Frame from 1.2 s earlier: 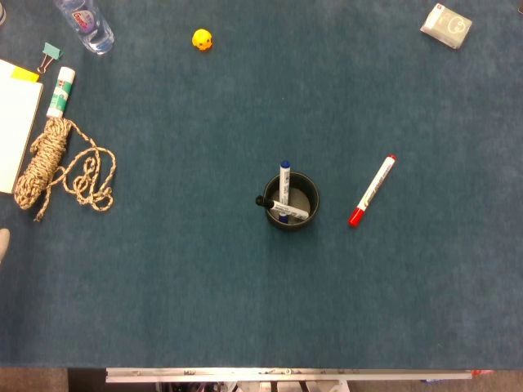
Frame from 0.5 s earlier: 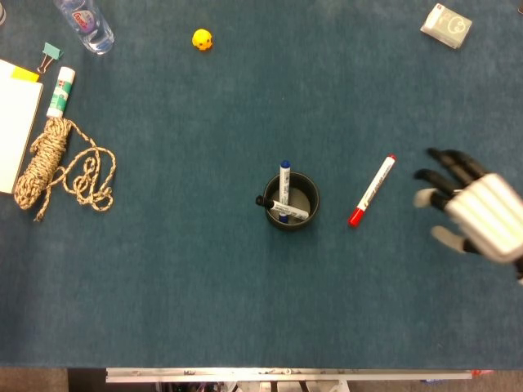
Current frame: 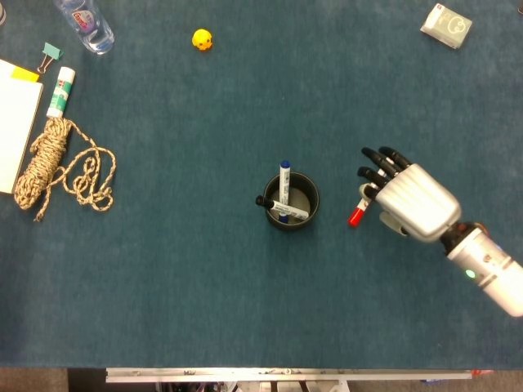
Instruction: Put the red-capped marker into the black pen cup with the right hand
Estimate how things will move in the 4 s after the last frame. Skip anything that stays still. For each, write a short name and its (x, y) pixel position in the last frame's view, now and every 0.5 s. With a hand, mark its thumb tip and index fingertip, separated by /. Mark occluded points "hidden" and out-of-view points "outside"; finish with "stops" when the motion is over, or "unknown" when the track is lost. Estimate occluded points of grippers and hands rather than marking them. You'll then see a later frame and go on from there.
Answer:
red-capped marker: (373, 190) (373, 190) (373, 190) (379, 188) (370, 191) (349, 196) (308, 207) (292, 209) (295, 209)
right robot hand: (381, 215)/(365, 198) (373, 210)/(360, 204) (369, 207)/(355, 204) (371, 206)/(357, 202) (365, 207)/(354, 200) (350, 210)/(345, 198) (311, 225)/(304, 211) (300, 228)/(280, 184) (377, 204)/(355, 138)

